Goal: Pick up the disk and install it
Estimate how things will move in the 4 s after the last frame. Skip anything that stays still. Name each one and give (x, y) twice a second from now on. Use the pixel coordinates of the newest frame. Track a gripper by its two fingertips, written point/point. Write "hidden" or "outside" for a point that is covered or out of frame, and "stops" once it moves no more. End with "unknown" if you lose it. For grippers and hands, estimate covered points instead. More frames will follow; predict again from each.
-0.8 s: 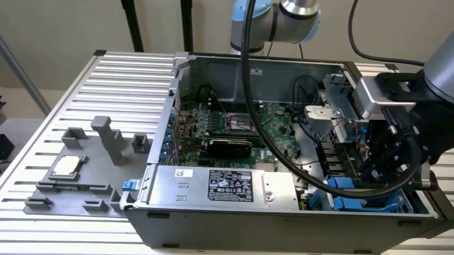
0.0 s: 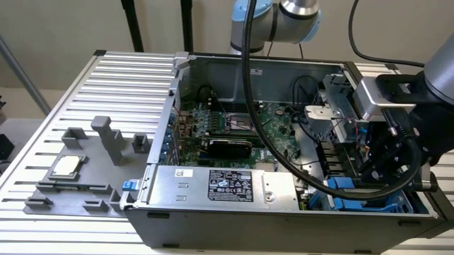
gripper: (372, 174)/(372, 174) (372, 175)/(372, 175) (372, 175)/(372, 175) (372, 175)/(372, 175) (372, 176)/(372, 176) (370, 166)/(378, 186) (367, 150)/(387, 199) (370, 145)/(391, 194) (369, 143)/(390, 192)

